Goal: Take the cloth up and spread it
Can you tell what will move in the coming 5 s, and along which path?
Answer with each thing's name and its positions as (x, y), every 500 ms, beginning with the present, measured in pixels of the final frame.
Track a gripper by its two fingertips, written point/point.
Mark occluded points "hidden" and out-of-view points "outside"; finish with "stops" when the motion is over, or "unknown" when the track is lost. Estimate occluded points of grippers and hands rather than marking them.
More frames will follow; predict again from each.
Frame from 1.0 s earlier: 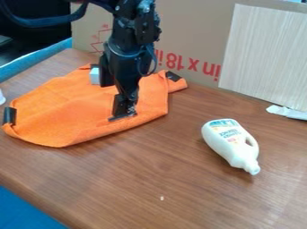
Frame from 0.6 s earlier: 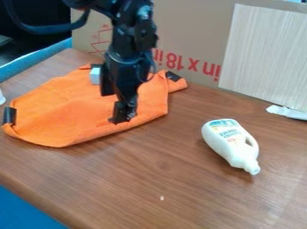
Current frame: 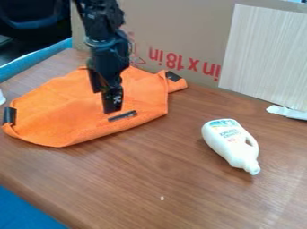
black robot gripper: (114, 112)/(110, 104) (120, 121)/(112, 107) (124, 120)/(116, 109) (121, 117)/(119, 114) (122, 118)/(118, 113) (122, 120)/(115, 111) (123, 123)/(113, 109) (120, 120)/(118, 116) (121, 118)/(118, 115) (126, 126)/(124, 122) (135, 140)/(131, 132)

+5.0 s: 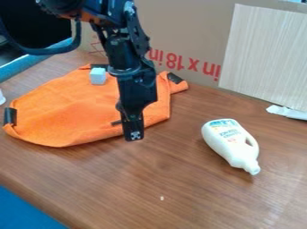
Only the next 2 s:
orange cloth with black tape: (94, 107) (94, 107) (95, 106) (99, 110) (109, 122)
small pale blue cube: (98, 76) (98, 76) (98, 76) (99, 77) (102, 82)
black robot gripper: (135, 140)/(131, 132) (120, 116)/(117, 112) (118, 123)/(113, 119) (121, 132)/(117, 128) (122, 158)/(120, 152)

